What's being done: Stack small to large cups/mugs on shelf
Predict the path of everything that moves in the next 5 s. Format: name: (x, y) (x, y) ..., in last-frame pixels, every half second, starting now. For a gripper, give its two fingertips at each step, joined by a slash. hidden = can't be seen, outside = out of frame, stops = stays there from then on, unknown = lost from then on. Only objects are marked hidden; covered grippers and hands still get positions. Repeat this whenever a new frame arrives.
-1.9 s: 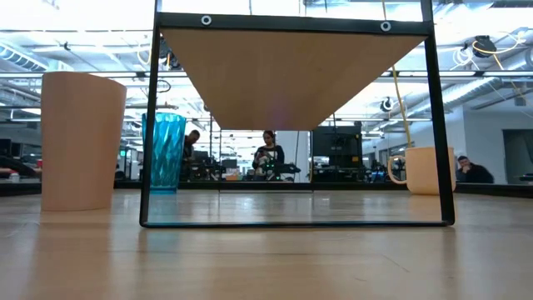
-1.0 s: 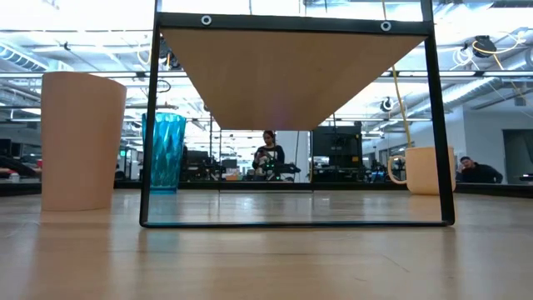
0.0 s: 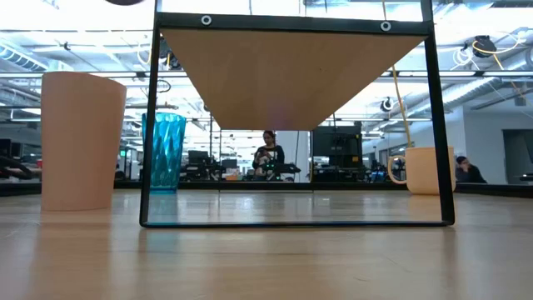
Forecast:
purple cup: (125, 0) hidden hidden hidden hidden hidden hidden hidden (226, 0) hidden hidden

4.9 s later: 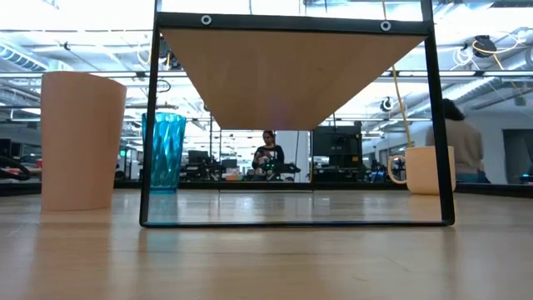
gray-blue cup: hidden hidden hidden hidden hidden hidden (344, 6) (346, 9) (347, 10) (341, 10) (333, 10)
right gripper: outside outside outside outside outside outside (349, 0)/(316, 8) (349, 1)/(321, 20) (351, 1)/(318, 20) (344, 3)/(315, 22) (335, 8)/(310, 27)

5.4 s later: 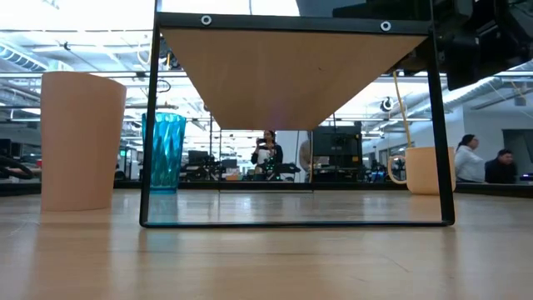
gray-blue cup: (330, 10) (335, 10) (331, 10) (326, 9) (322, 9) (316, 9) (322, 9) stops
right gripper: (333, 13)/(306, 29) (337, 10)/(310, 28) (344, 9)/(298, 19) (351, 9)/(287, 11) (358, 8)/(276, 2) (354, 2)/(333, 14) outside outside outside outside (404, 12)/(409, 12)

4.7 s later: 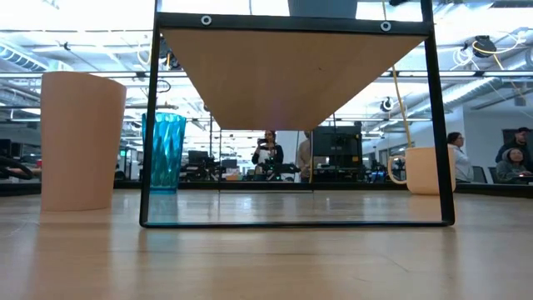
right gripper: (391, 3)/(396, 3) (413, 17)/(418, 17) (434, 47)/(439, 47) (436, 52)/(448, 64) (423, 57)/(440, 72) (435, 55)/(452, 66) (471, 49)/(482, 54) (507, 43)/(513, 43) outside outside (489, 10)/(495, 10)

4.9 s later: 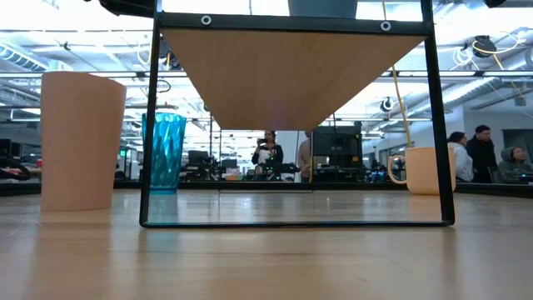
gray-blue cup: (322, 9) (322, 9) (322, 9) (298, 9) (281, 8) (281, 8) (281, 8) (281, 8) (288, 8) (294, 8) (297, 8)
left gripper: (162, 13)/(158, 17) (162, 13)/(158, 17) (162, 13)/(158, 17) (162, 12)/(158, 16) (162, 12)/(158, 16) (173, 8)/(169, 13) (215, 13)/(211, 19) (235, 15)/(231, 21) (251, 13)/(246, 19) (249, 10)/(244, 17) (218, 8)/(214, 15)
right gripper: (489, 6)/(495, 6) (490, 27)/(496, 26) (475, 24)/(481, 24) (452, 70)/(461, 69) (423, 109)/(433, 107) (415, 122)/(425, 119) (419, 117)/(429, 114) (420, 108)/(430, 106) (420, 106)/(431, 104) (419, 111)/(430, 109) (418, 124)/(428, 121)

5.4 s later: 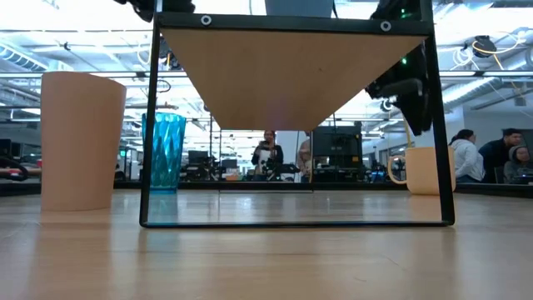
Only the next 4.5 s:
peach mug with handle: (426, 171) (426, 171) (426, 171) (434, 166) (440, 151) (417, 108) (404, 76) (378, 33) (358, 10) (345, 8)
left gripper: (194, 7)/(191, 14) (184, 8)/(181, 16) (175, 9)/(171, 18) (169, 12)/(166, 20) (166, 14)/(163, 22) (165, 16)/(162, 23) (165, 16)/(162, 23) (184, 13)/(180, 21) (228, 8)/(224, 16) (258, 7)/(255, 15)
right gripper: (416, 135)/(427, 130) (421, 144)/(431, 140) (425, 154)/(434, 151) (433, 154)/(440, 151) (435, 140)/(441, 135) (412, 93)/(418, 90) (400, 56)/(406, 54) outside outside outside

